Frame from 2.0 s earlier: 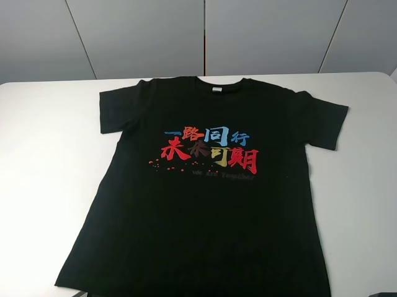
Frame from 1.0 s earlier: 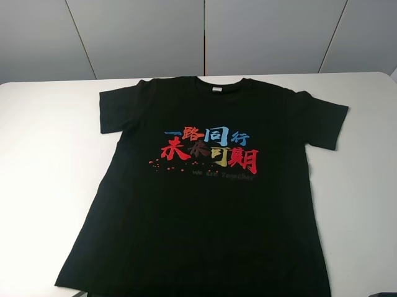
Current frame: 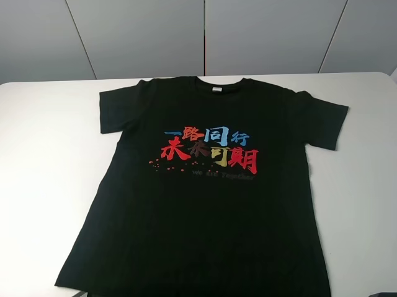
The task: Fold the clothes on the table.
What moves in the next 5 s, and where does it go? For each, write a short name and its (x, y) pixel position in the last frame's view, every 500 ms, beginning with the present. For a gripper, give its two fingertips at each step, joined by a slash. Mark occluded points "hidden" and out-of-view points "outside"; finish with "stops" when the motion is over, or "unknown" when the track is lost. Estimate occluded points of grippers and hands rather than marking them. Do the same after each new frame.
left gripper: outside outside outside (86, 86)/(92, 80) (111, 131)/(115, 127) (125, 156)/(129, 151) (128, 159)/(132, 153) (130, 161)/(135, 150) (132, 152)/(135, 148) stops
right gripper: outside outside outside (362, 73)/(365, 82) (345, 87)/(349, 95) (336, 92)/(340, 100) (334, 90)/(339, 98) (334, 90)/(339, 98) (331, 89)/(336, 98) (321, 104)/(326, 111) (290, 155)/(295, 159)

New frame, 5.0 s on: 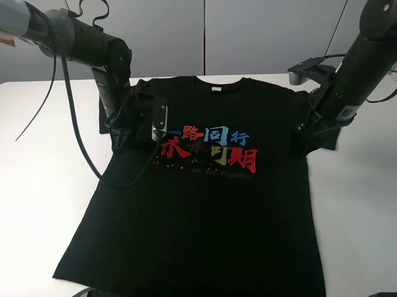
black printed T-shirt: (205, 186) (205, 186) (205, 186) (205, 186) (207, 185) (209, 185) (211, 179) (216, 163) (222, 123) (220, 77) (213, 45)
left gripper: (133, 151)/(136, 148) (133, 151)/(136, 148) (133, 151)/(136, 148) (134, 150)/(137, 147) (136, 149)/(138, 146) (137, 148)/(140, 145) (140, 138)/(143, 135) (145, 114)/(147, 111) (154, 68)/(157, 64) (157, 23)/(159, 20) outside
right gripper: (290, 155)/(295, 159) (287, 162)/(292, 166) (283, 172)/(291, 179) (281, 175)/(290, 183) (281, 169)/(288, 175) (282, 164)/(286, 168) (283, 148)/(287, 152) (286, 119)/(290, 122) (285, 63)/(288, 67) (286, 17)/(289, 21) outside

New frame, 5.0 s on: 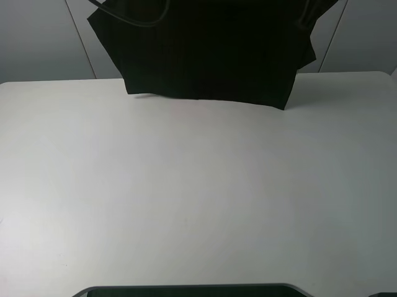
black printed T-shirt: (212, 42) (214, 44) (215, 46) (216, 55) (217, 65) (217, 81) (217, 81) (217, 83) (220, 126) (220, 138) (213, 129)
left gripper: outside outside outside outside (131, 28)/(133, 25) (133, 43)/(136, 40) (135, 48)/(138, 45) (136, 54)/(139, 51) (122, 111)/(125, 108) (123, 132)/(126, 129) (137, 113)/(140, 110)
right gripper: outside outside outside outside (302, 27)/(305, 31) (296, 38)/(299, 42) (296, 38)/(299, 42) (297, 42)/(300, 45) (300, 120)/(303, 124) (299, 132)/(303, 135) (295, 102)/(298, 106)

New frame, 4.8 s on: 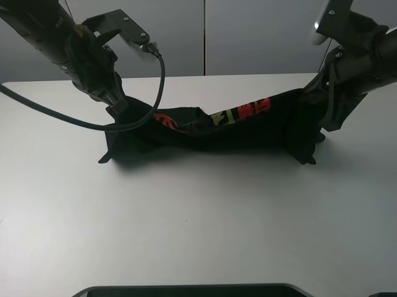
left gripper: (132, 111)/(135, 108) (142, 114)/(145, 111) (145, 114)/(150, 111) (125, 111)/(144, 109) (96, 110)/(132, 112) (102, 114)/(135, 113) (105, 117)/(137, 115) (105, 121)/(138, 118) (105, 123)/(138, 120) (104, 124)/(136, 123) (104, 125)/(135, 126)
right gripper: (298, 99)/(301, 103) (293, 106)/(296, 110) (286, 110)/(291, 114) (274, 108)/(293, 113) (279, 110)/(319, 114) (284, 118)/(325, 122) (284, 126)/(324, 129) (283, 133)/(320, 137) (283, 138)/(317, 142) (289, 133)/(312, 136) (295, 128)/(308, 130)

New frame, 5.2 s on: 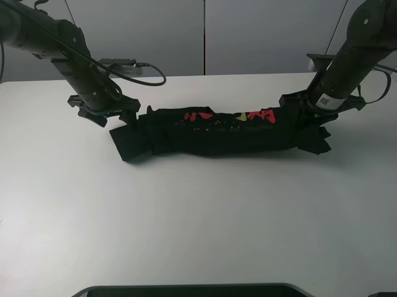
black printed T-shirt: (220, 132) (221, 124) (194, 124) (181, 131) (173, 134) (169, 133) stops
left gripper: (104, 126)/(135, 127) (103, 128)/(133, 128) (102, 129)/(133, 129) (102, 129)/(132, 129) (97, 129)/(128, 129) (86, 107)/(117, 105) (105, 86)/(134, 80) (124, 104)/(153, 109) (102, 121)/(126, 125) (87, 119)/(114, 127) (61, 92)/(97, 101)
right gripper: (298, 126)/(306, 128) (288, 94)/(296, 97) (223, 86)/(230, 90) (185, 106)/(193, 110) (149, 108)/(172, 120) (145, 104)/(176, 115) (216, 107)/(223, 103) (255, 113)/(292, 94) (257, 117)/(295, 99) (276, 110)/(314, 95) (319, 94)/(354, 85)

